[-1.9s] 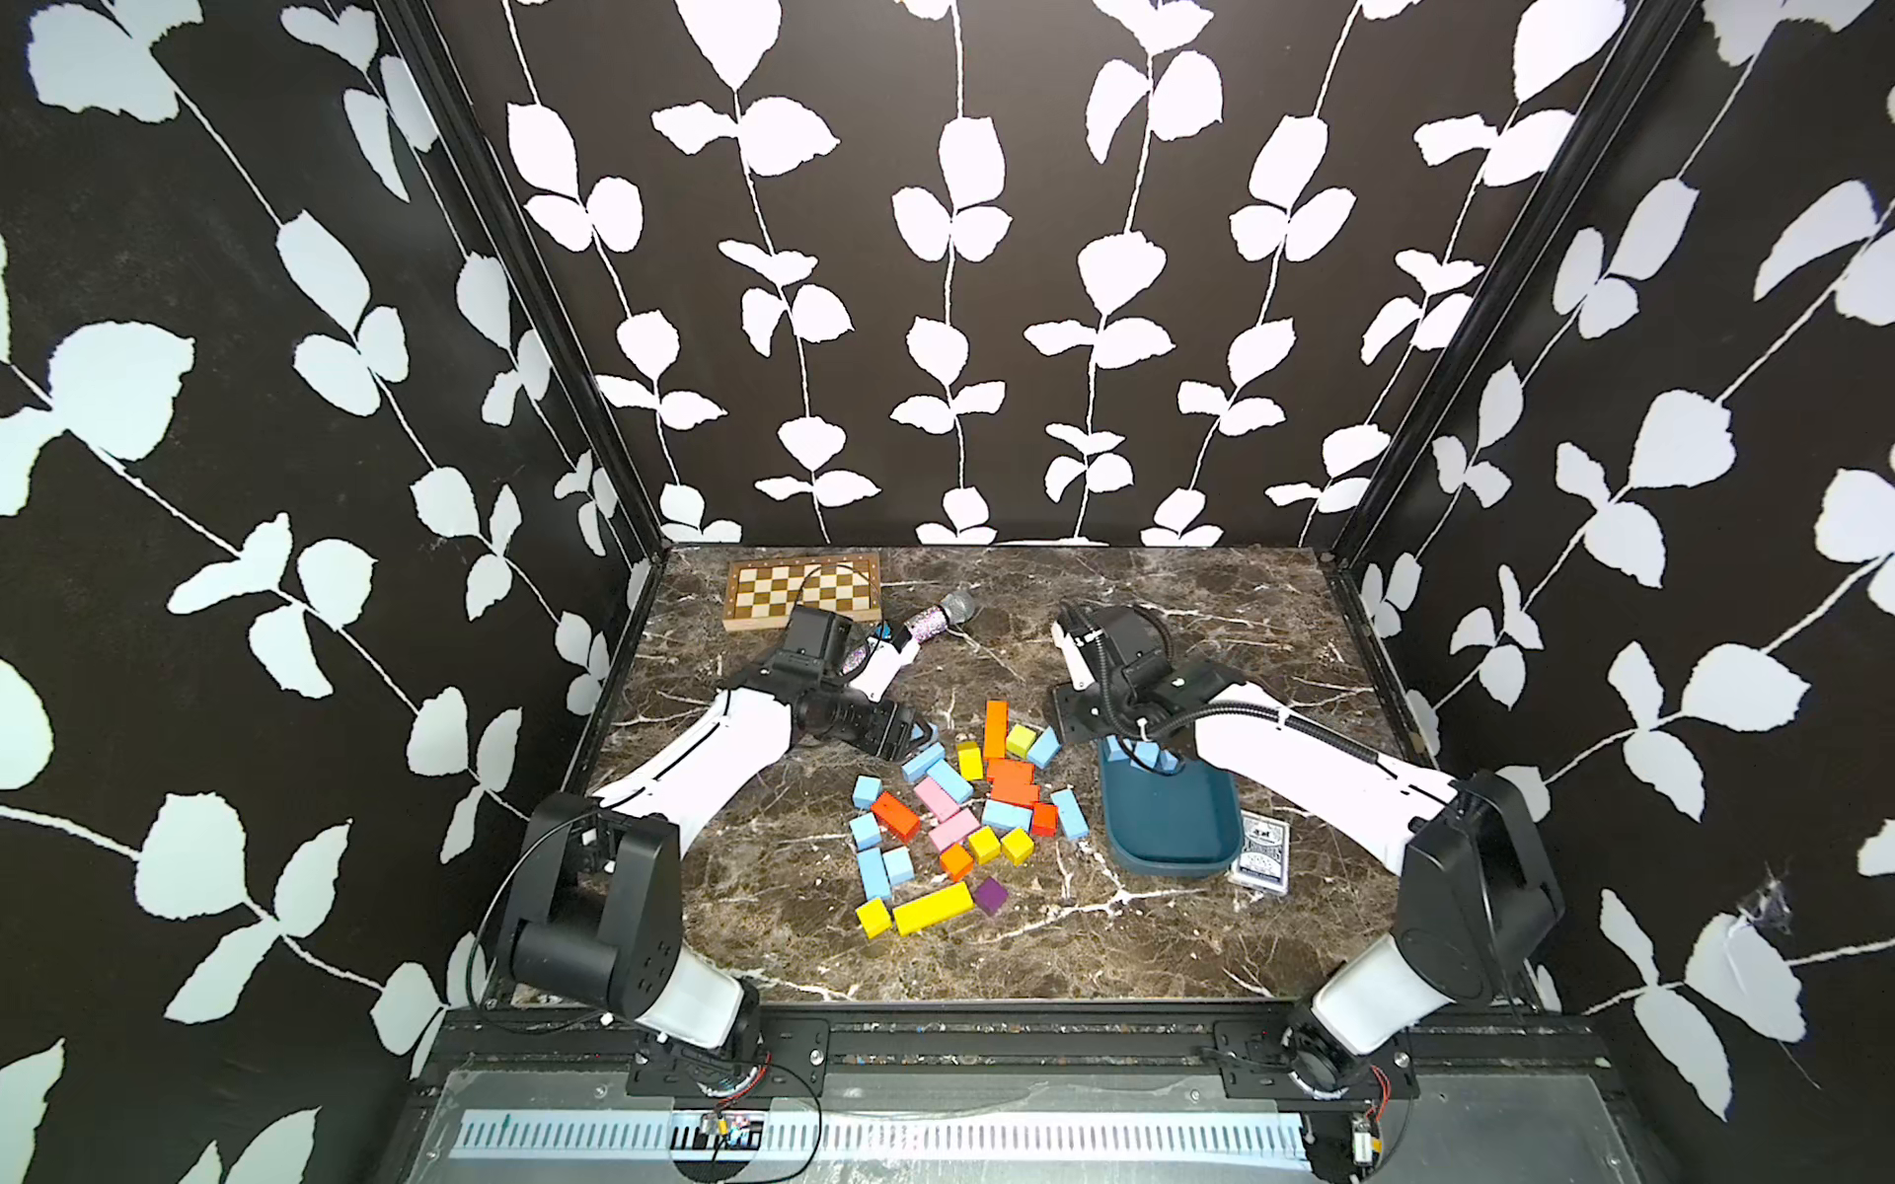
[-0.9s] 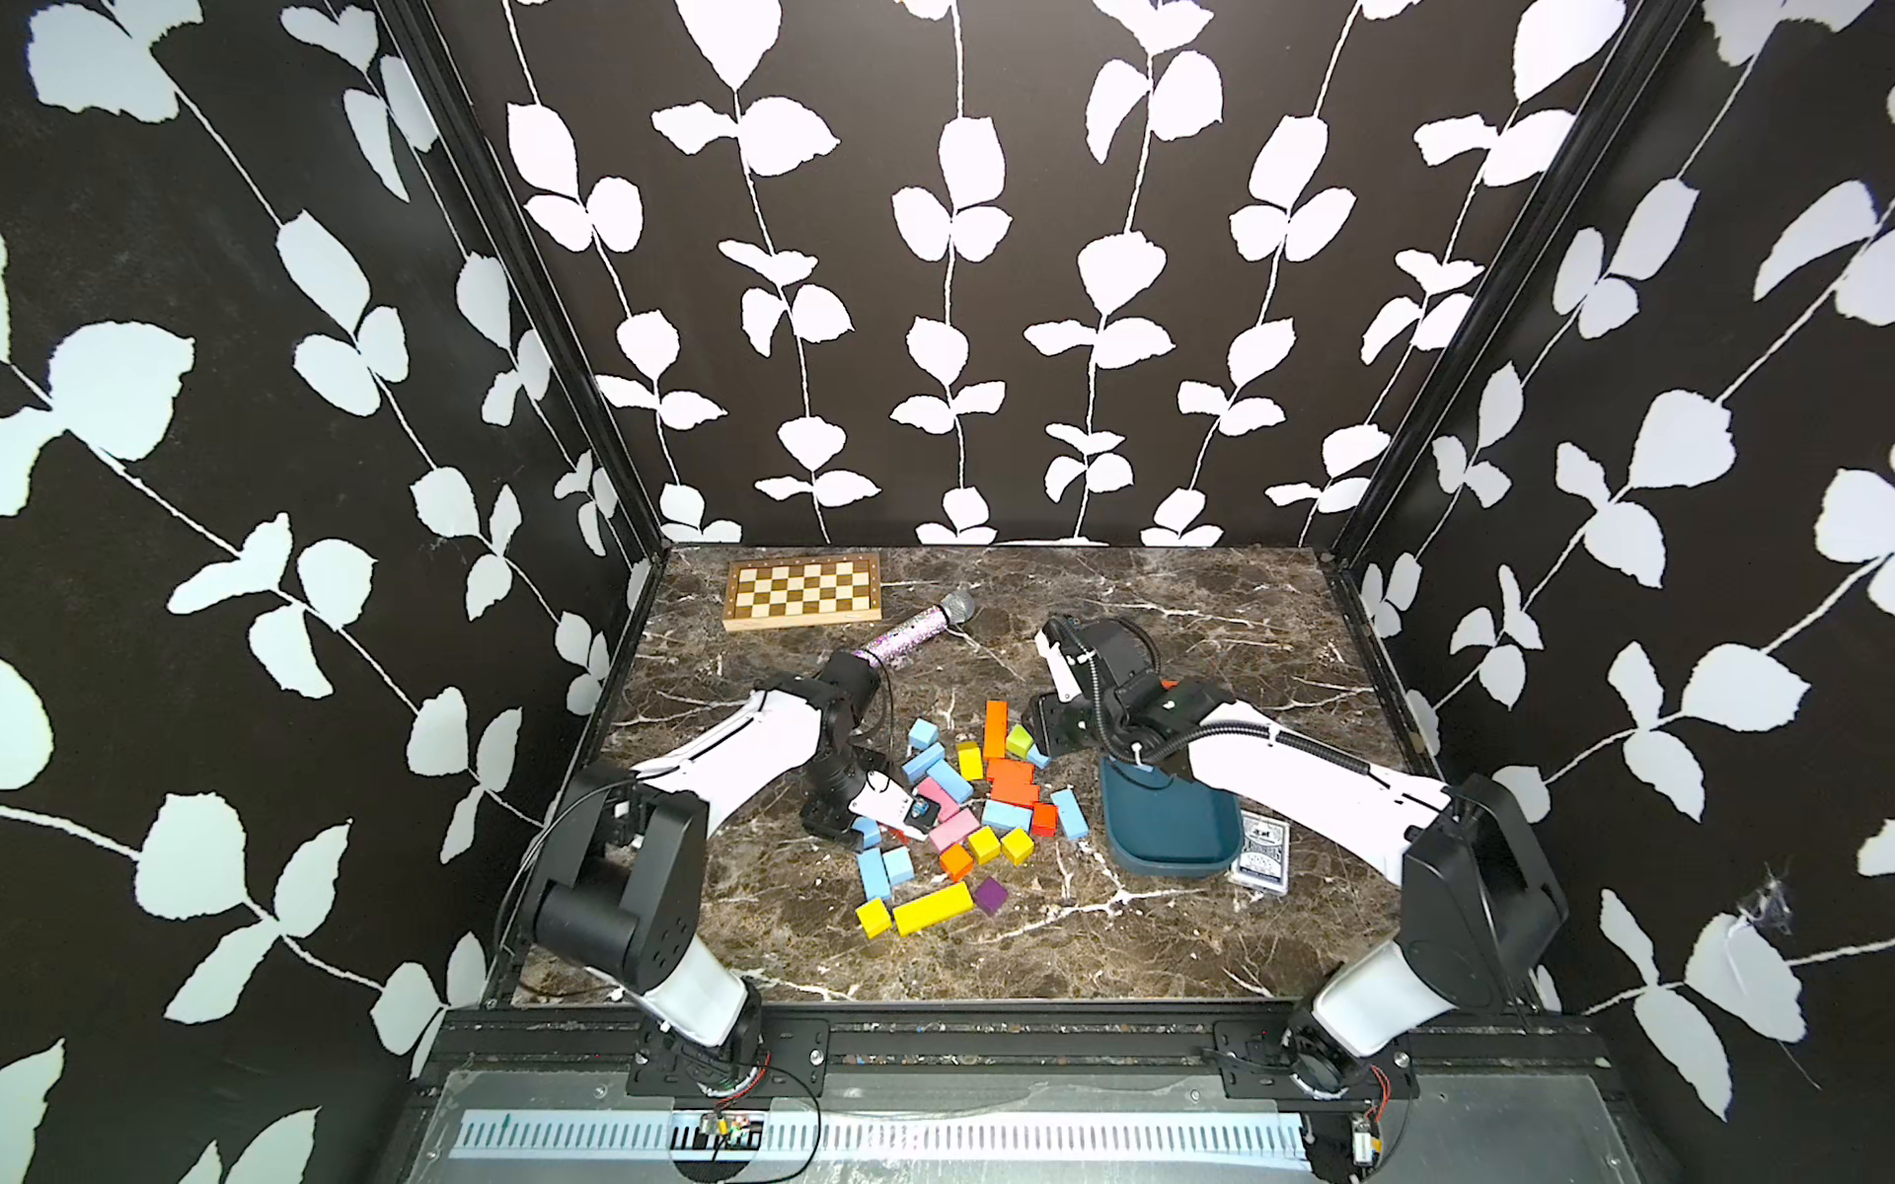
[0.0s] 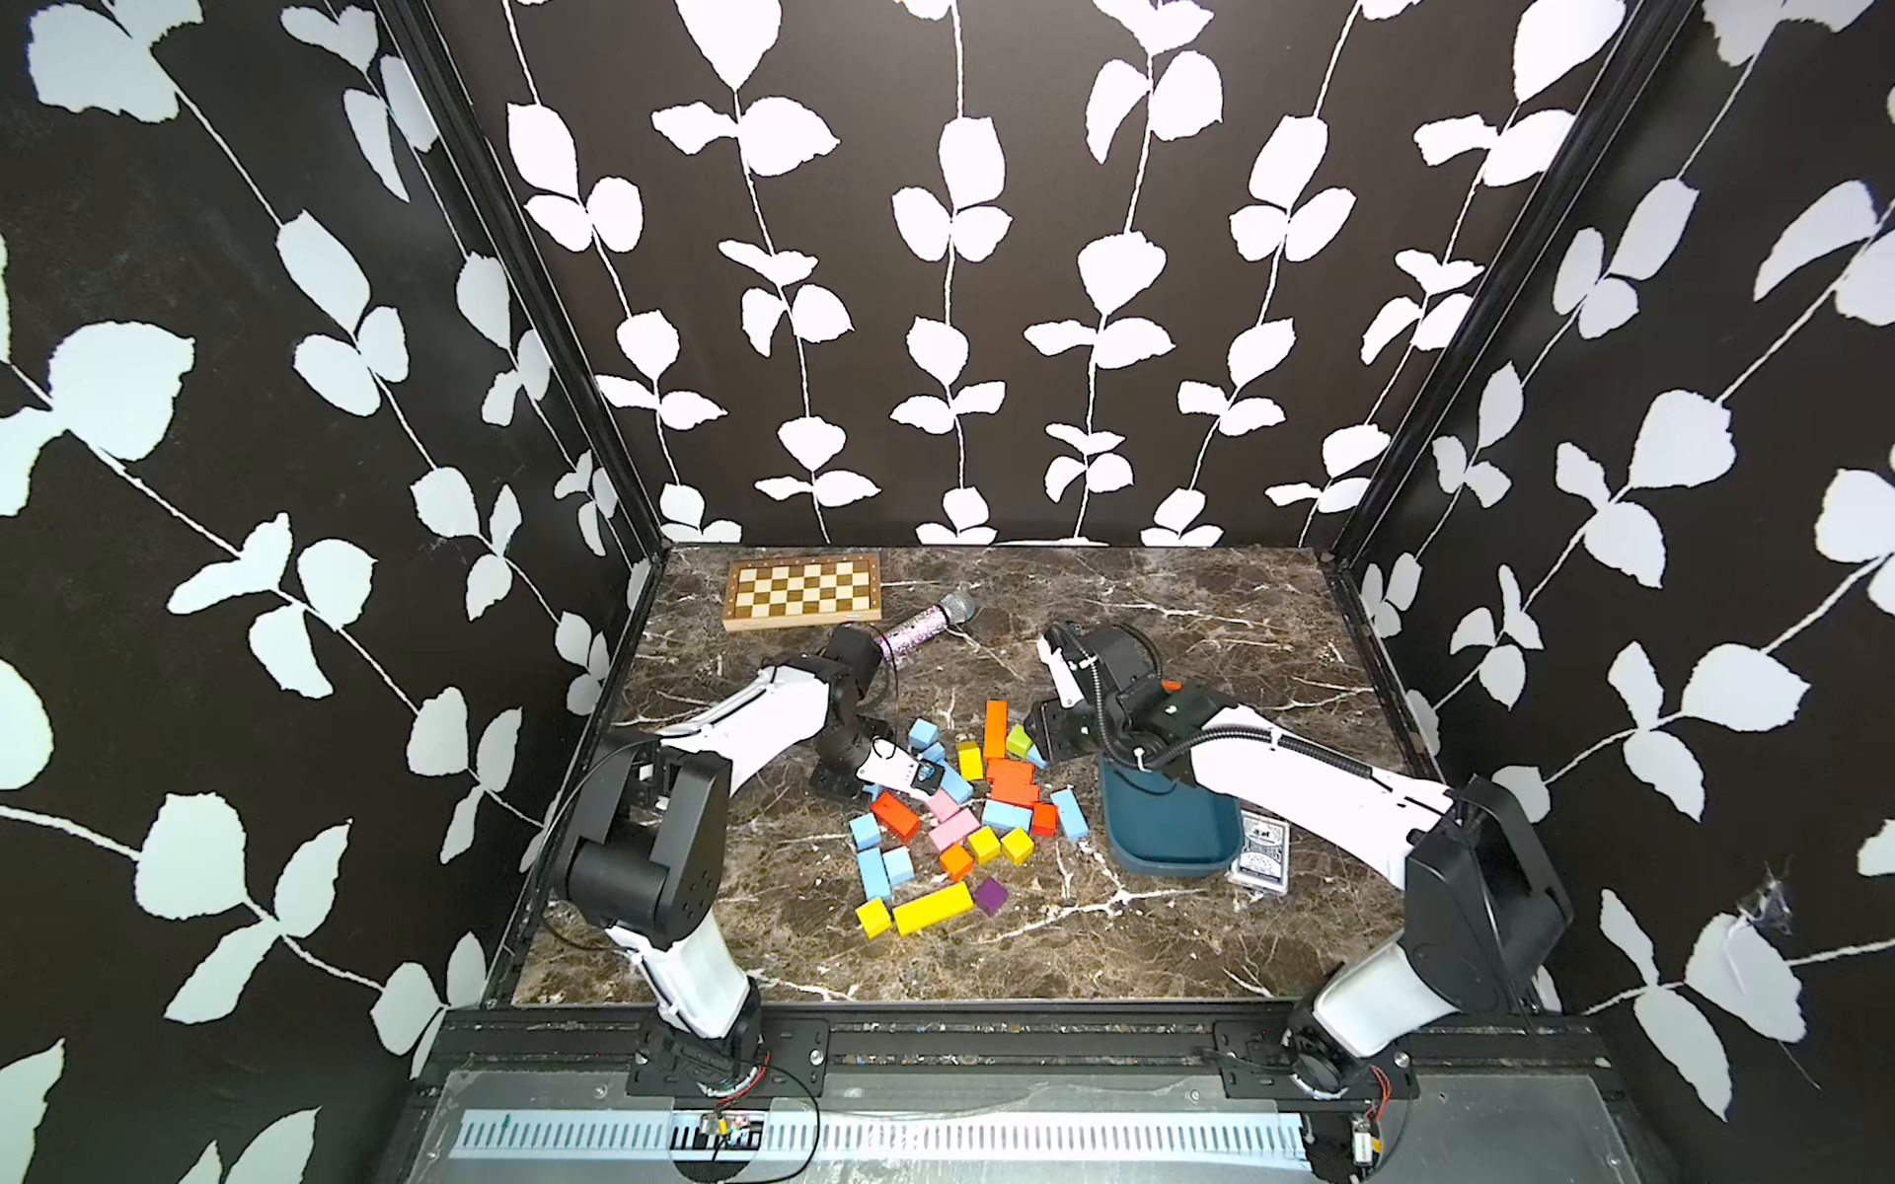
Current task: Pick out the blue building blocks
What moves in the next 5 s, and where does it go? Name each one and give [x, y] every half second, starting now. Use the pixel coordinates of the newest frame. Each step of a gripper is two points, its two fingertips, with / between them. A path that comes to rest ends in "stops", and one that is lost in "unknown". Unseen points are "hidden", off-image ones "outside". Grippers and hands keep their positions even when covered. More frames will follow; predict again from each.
light blue cube: [868, 787] [869, 787] [873, 785] [888, 769] [915, 741] [931, 729] [950, 717] [969, 707] [981, 700] stops
robot's left gripper: [882, 773]/[867, 808] [877, 777]/[863, 809] [875, 771]/[867, 790] [883, 757]/[877, 776] [912, 725]/[908, 746] [929, 717]/[926, 739] [948, 707]/[945, 729] [962, 688]/[962, 711] [970, 685]/[971, 707] stops
robot's right gripper: [1025, 727]/[1052, 722] [1025, 727]/[1052, 722] [1026, 725]/[1052, 720] [1022, 724]/[1048, 720] [1004, 712]/[1029, 709] [989, 704]/[1012, 704] [971, 684]/[994, 693] [956, 695]/[976, 708] stops

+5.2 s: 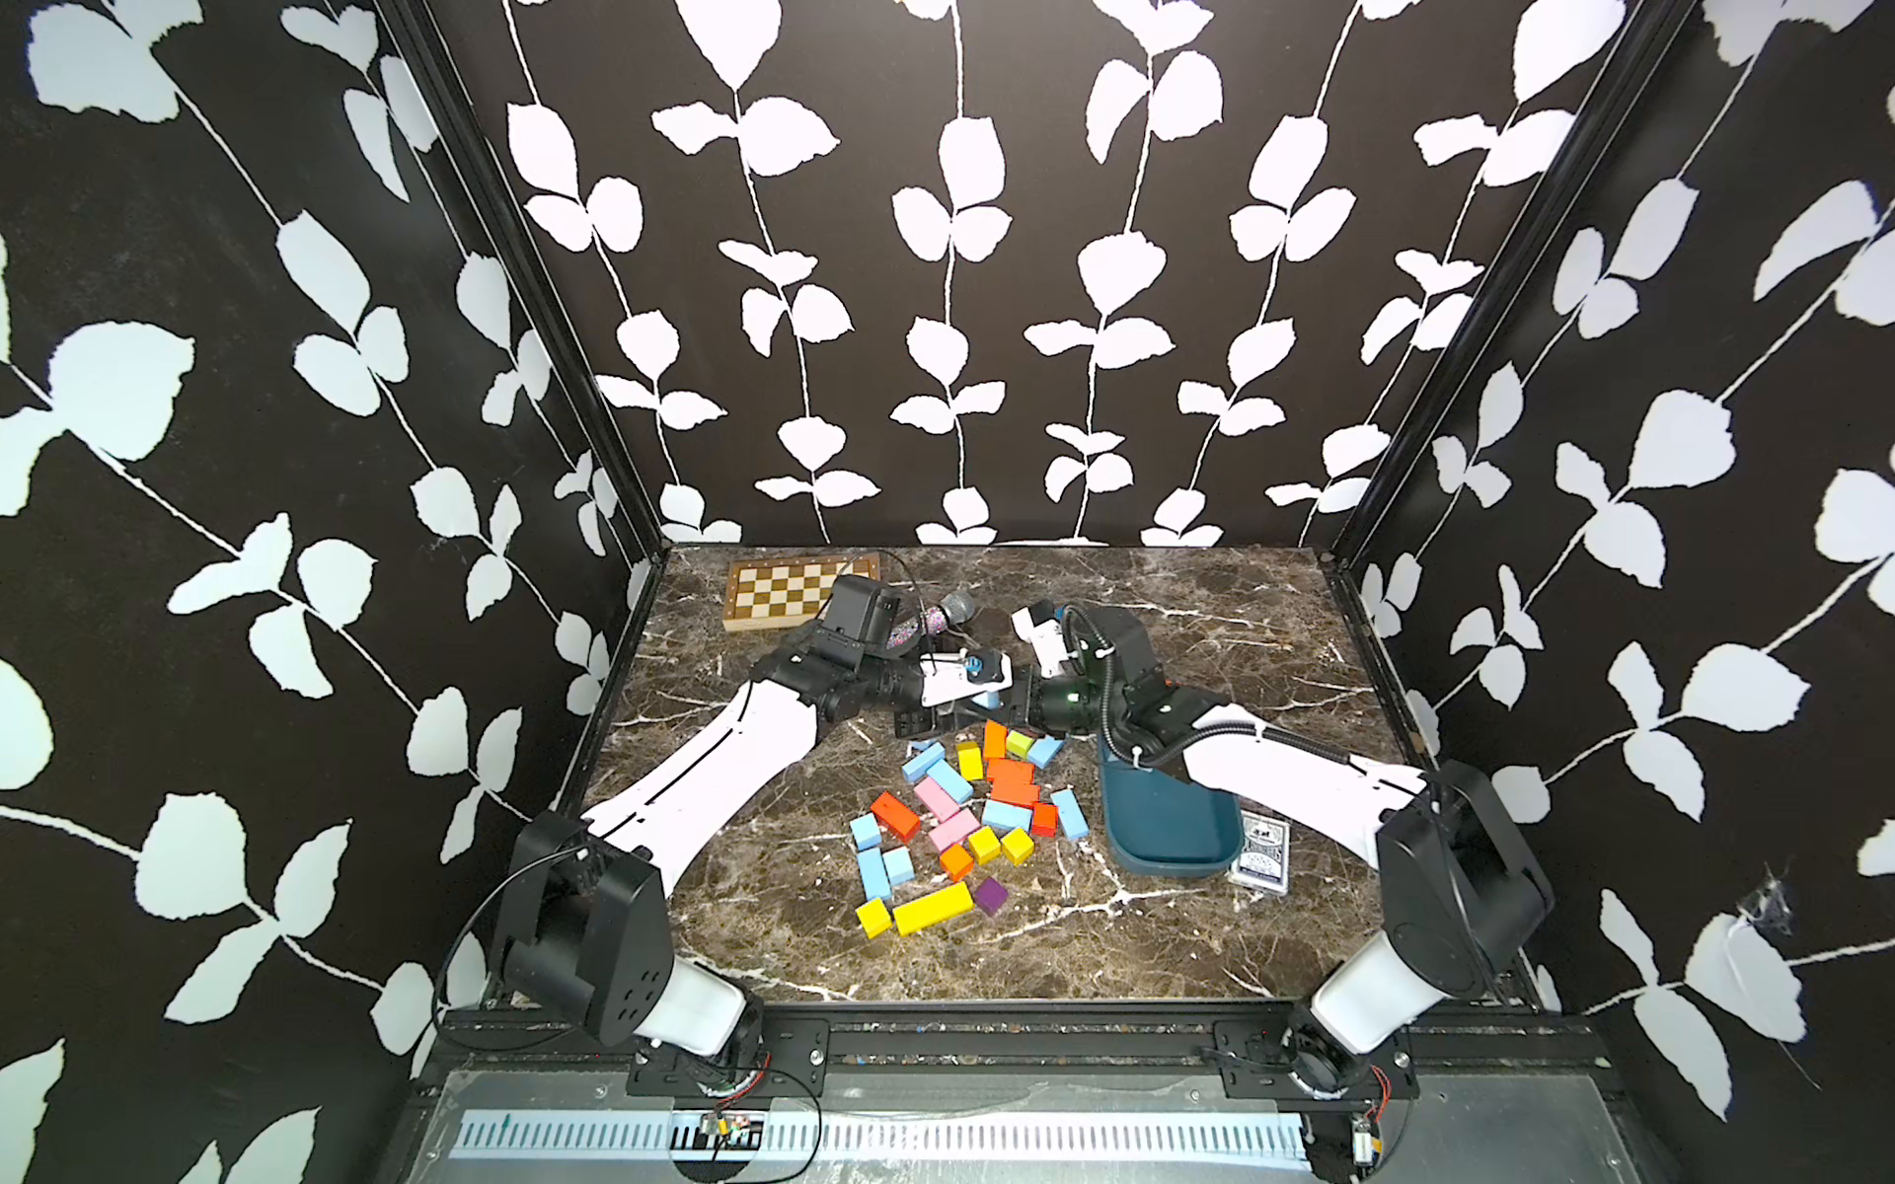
light blue cube: [986, 699] [1113, 722] [1161, 767] [1170, 787] stops
robot's left gripper: [980, 672]/[983, 719] [963, 684]/[976, 740] [948, 703]/[977, 745] [939, 737]/[975, 769] [929, 754]/[965, 784] [922, 760]/[956, 795] [902, 772]/[915, 823] [890, 778]/[894, 831] [910, 746]/[918, 794] [931, 725]/[945, 775] [922, 735]/[931, 787]
robot's right gripper: [967, 701]/[977, 707] [1097, 722]/[1112, 727] [1149, 761]/[1168, 764] [1155, 782]/[1173, 784] [1153, 793]/[1175, 795] [1138, 774]/[1168, 774] [1081, 724]/[1109, 725] [1078, 730]/[1106, 732] [1081, 734]/[1108, 736] [1078, 733]/[1106, 734] [1065, 736]/[1092, 736]

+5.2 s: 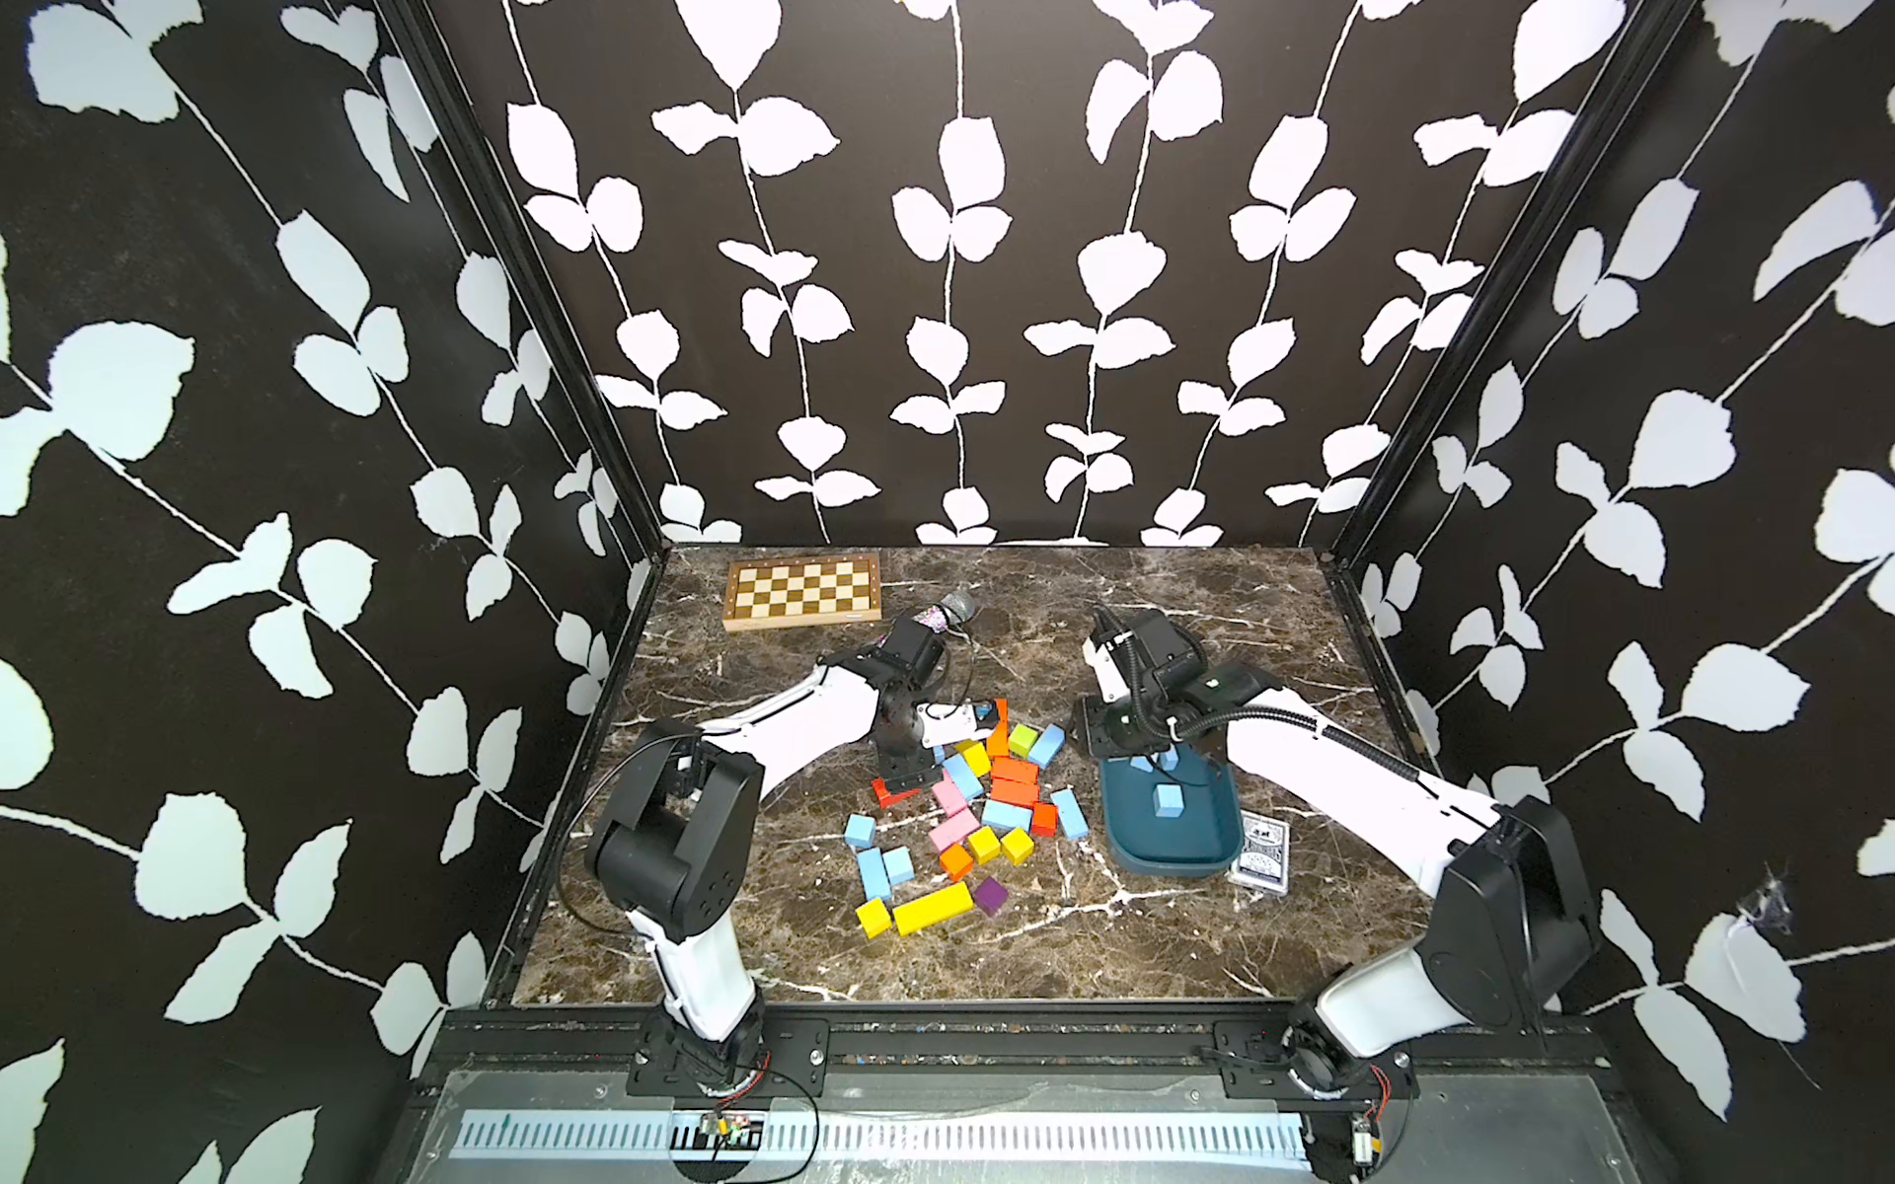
light blue rectangular block: hidden hidden hidden hidden [960, 693] [969, 700] [974, 710] [973, 723] stops
robot's left gripper: [920, 734]/[929, 783] [933, 741]/[939, 760] [939, 748]/[942, 755] [962, 683]/[968, 689] [964, 676]/[970, 678] [967, 682]/[974, 683] [971, 694]/[977, 694] [968, 701]/[975, 700] stops
robot's right gripper: [1065, 736]/[1092, 736] [1065, 736]/[1092, 736] [1064, 734]/[1092, 734] [1054, 713]/[1080, 715] [1027, 709]/[1051, 713] [1005, 720]/[1027, 728] [995, 723]/[1016, 734] [984, 727]/[1005, 739] stops

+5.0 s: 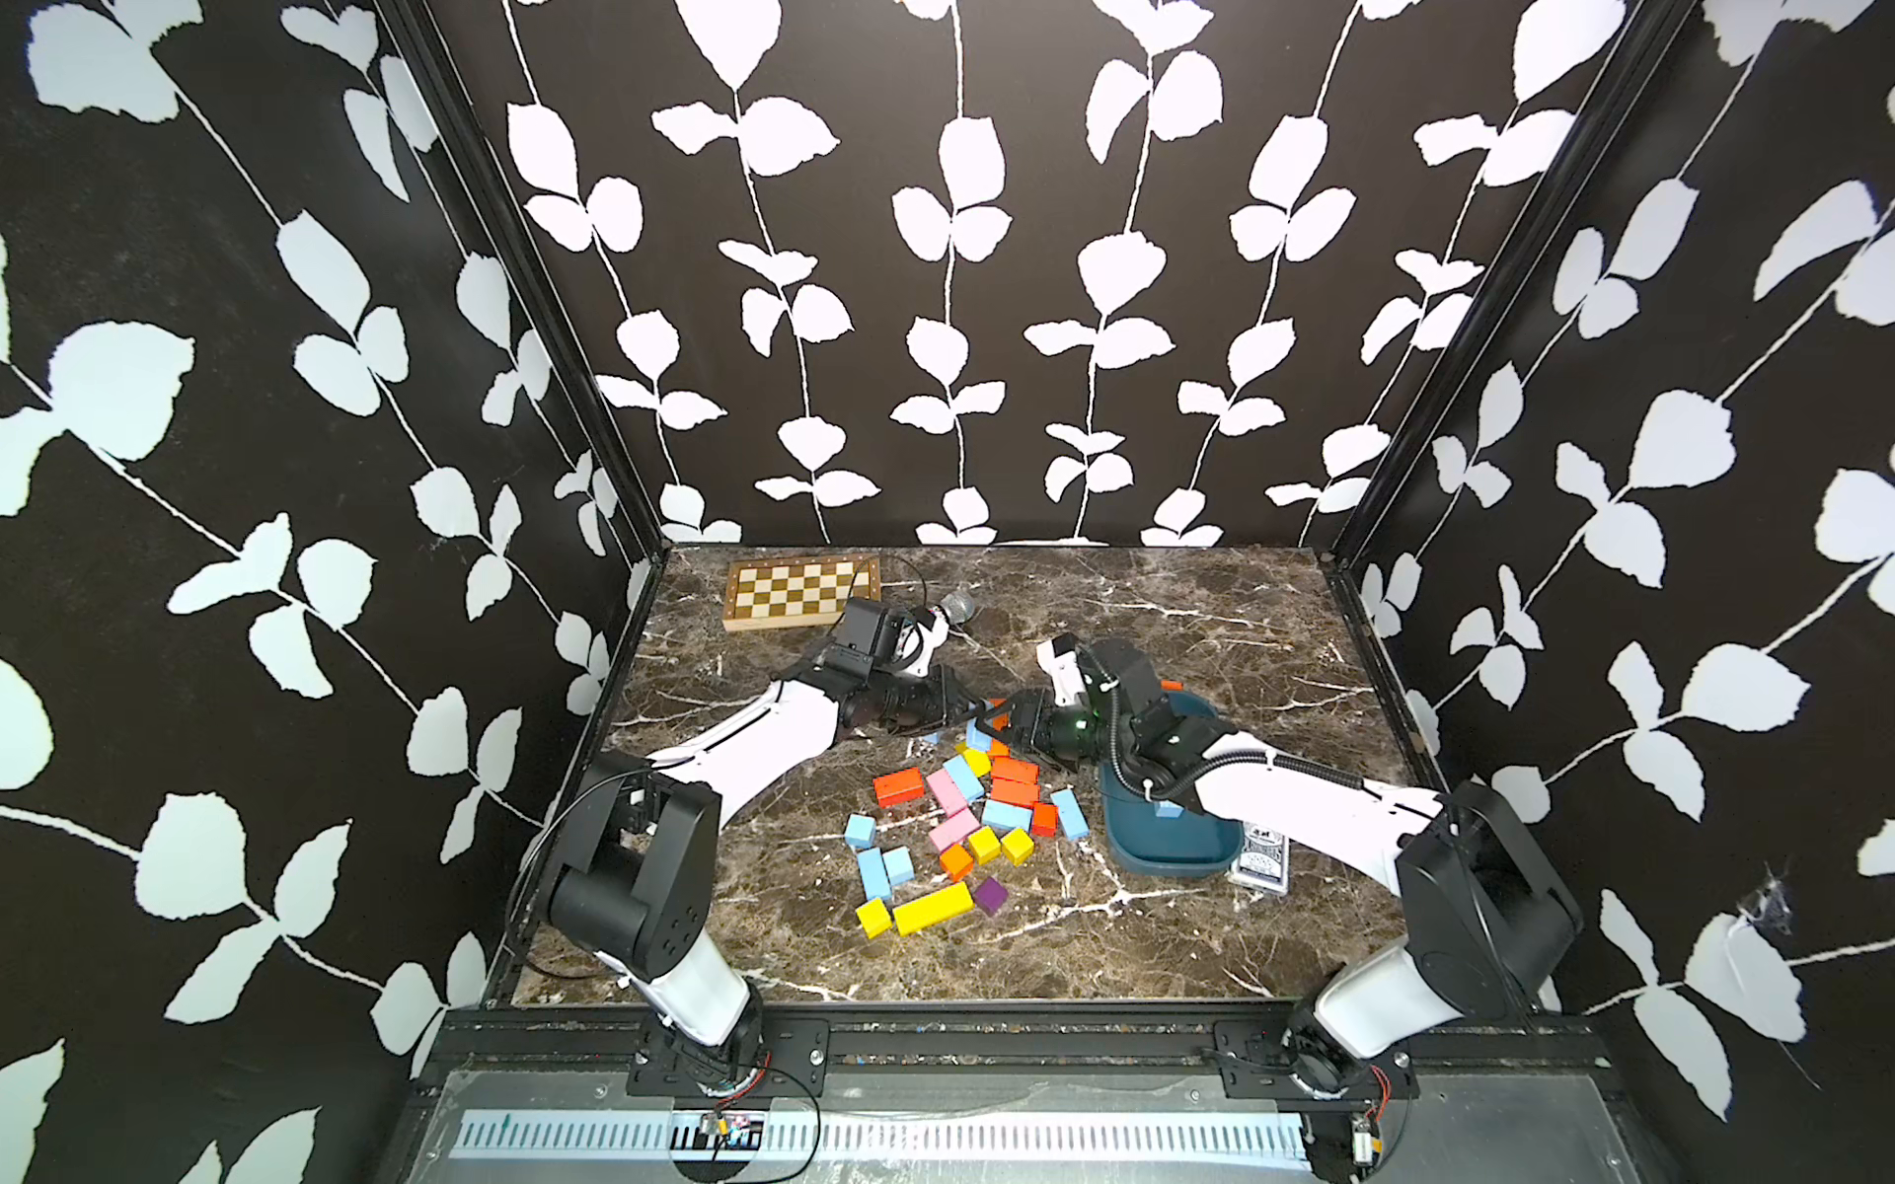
light blue rectangular block: [977, 737] [977, 737] [980, 737] [986, 728] [983, 725] [1058, 740] [1134, 755] hidden [1131, 799] stops
robot's left gripper: [973, 710]/[979, 708] [972, 714]/[978, 711] [973, 711]/[979, 709] [973, 710]/[979, 707] [976, 704]/[982, 701] [967, 709]/[991, 695] [952, 720]/[987, 708] [941, 738]/[977, 732] stops
robot's right gripper: [978, 725]/[996, 739] [979, 729]/[998, 744] [977, 729]/[997, 743] [972, 738]/[992, 748] [964, 727]/[979, 734] [997, 726]/[1011, 731] [1124, 744]/[1140, 749] [1161, 794]/[1180, 797] [1131, 800]/[1148, 803] [1111, 811]/[1130, 814] [1106, 786]/[1138, 790]

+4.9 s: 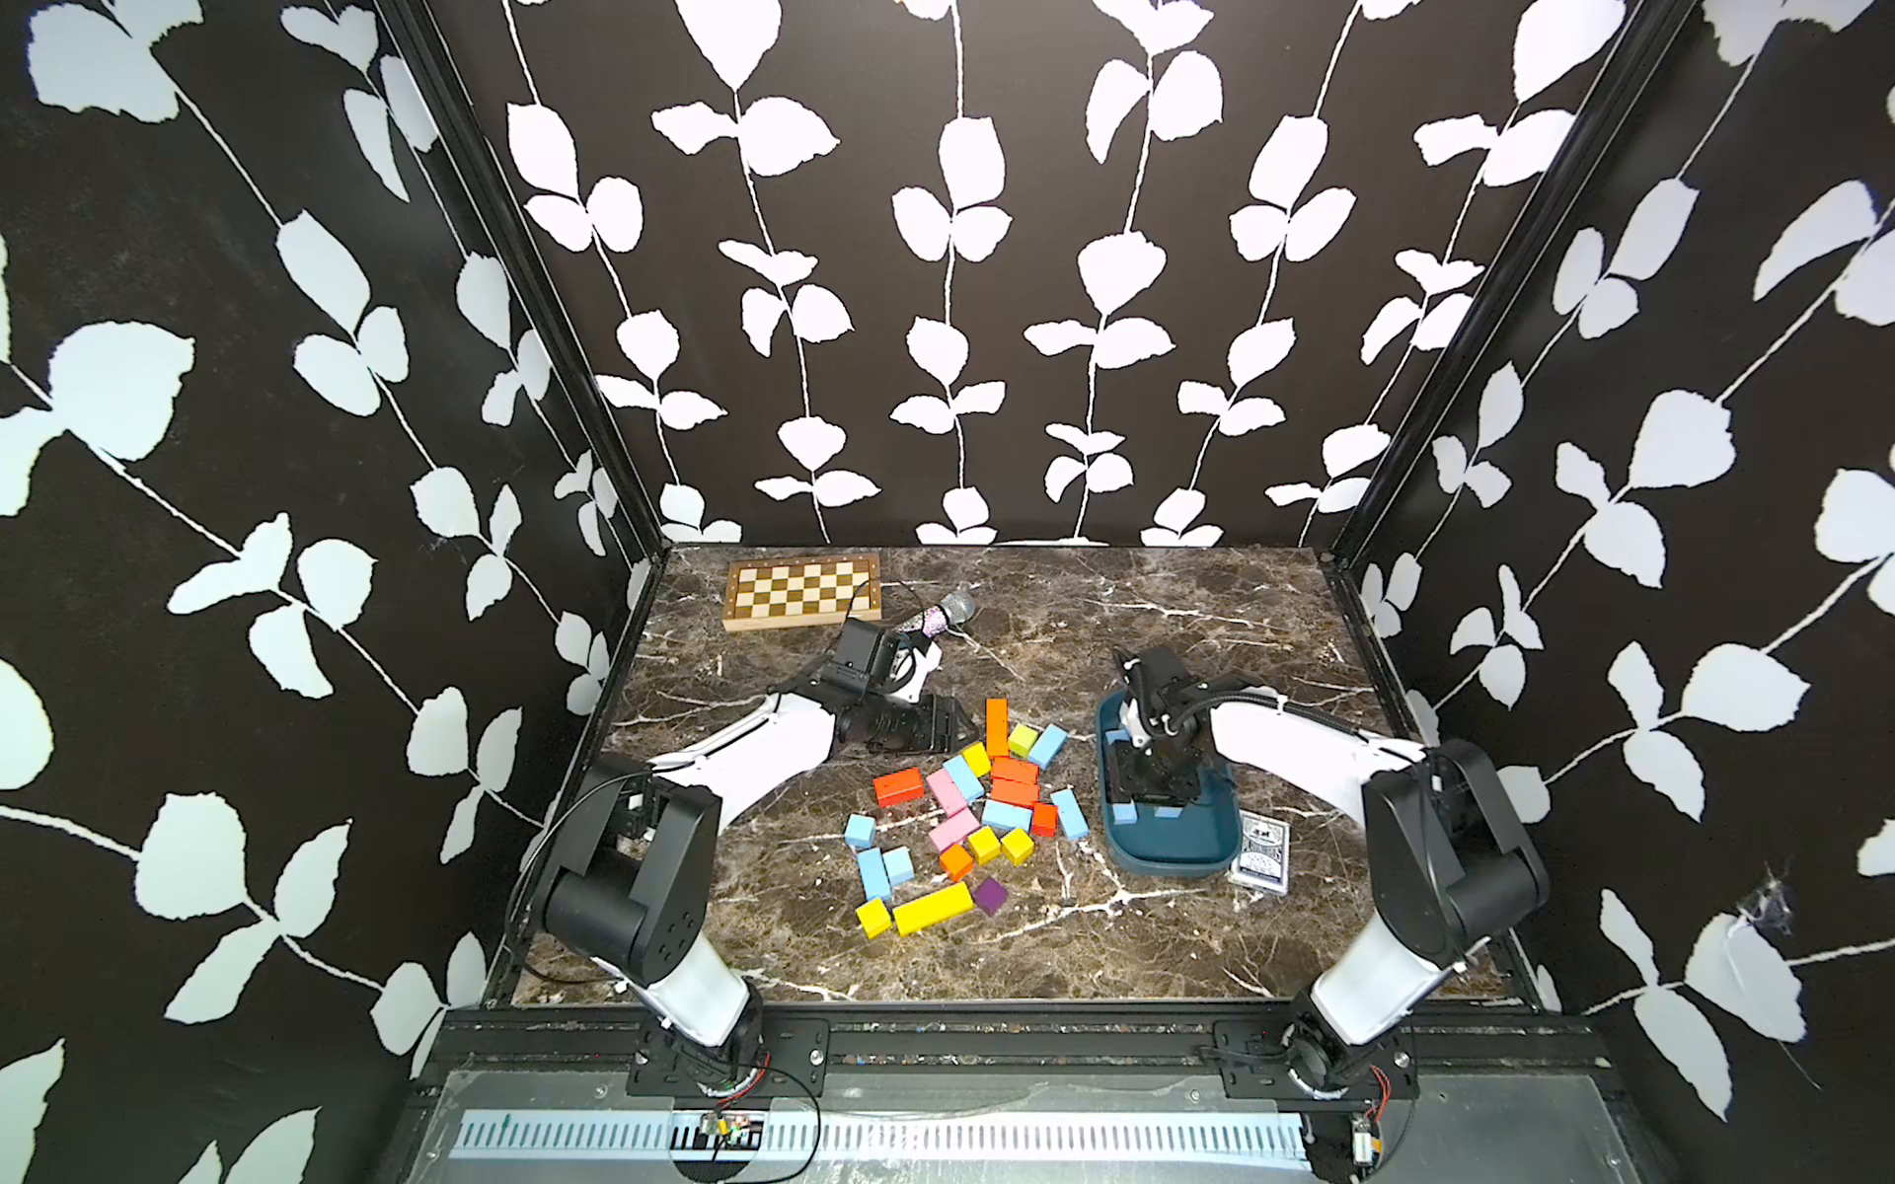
light blue rectangular block: [1045, 746] [1045, 746] [1045, 746] [1045, 746] [1045, 746] [1052, 750] [1051, 754] [1045, 749] [1042, 719] [1075, 704] [1184, 770]
robot's right gripper: [1107, 796]/[1138, 801] [1064, 715]/[1095, 717] [1005, 727]/[1036, 727] [1041, 740]/[1073, 742] [1039, 717]/[1070, 722] [1039, 733]/[1070, 737] [1036, 747]/[1059, 750] [1033, 745]/[1048, 747] [1029, 704]/[1045, 706] [1061, 684]/[1077, 685] [1169, 752]/[1186, 753]

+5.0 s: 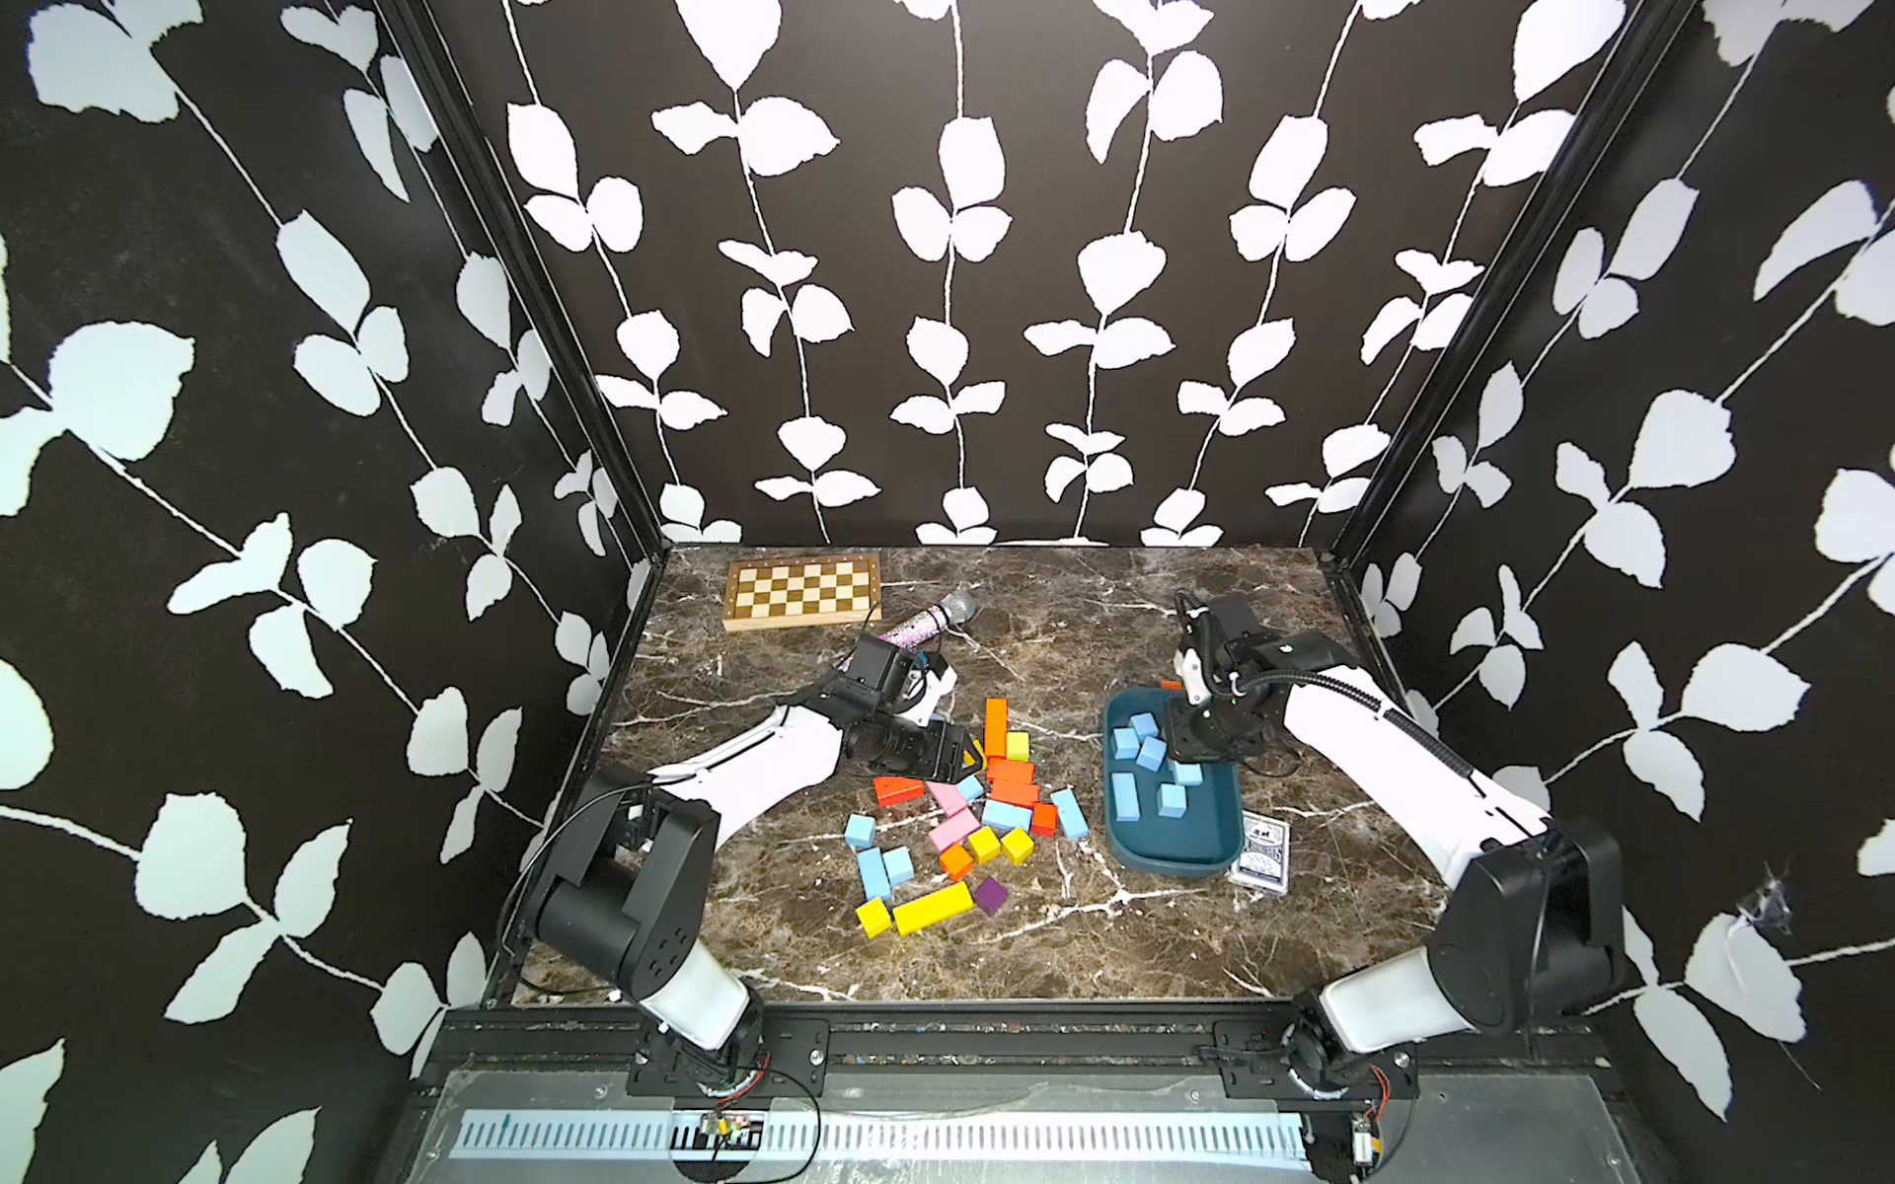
light blue rectangular block: [1184, 770] [1186, 776] [1187, 783] [1192, 794] stops
robot's left gripper: [942, 761]/[980, 765] [947, 762]/[986, 767] [948, 763]/[986, 768] [947, 763]/[986, 768] [947, 763]/[986, 768] [943, 753]/[982, 761] [895, 744]/[937, 746] [874, 761]/[918, 762] [874, 763]/[917, 764] [873, 744]/[912, 758] [890, 756]/[914, 787]
robot's right gripper: [1169, 752]/[1186, 753] [1170, 763]/[1187, 763] [1171, 768]/[1188, 768] [1184, 781]/[1202, 781] [1192, 783]/[1224, 782] [1158, 743]/[1190, 743] [1085, 710]/[1115, 707] [1060, 711]/[1090, 708] [1057, 709]/[1086, 706] [1062, 728]/[1091, 727] [1061, 726]/[1090, 726]

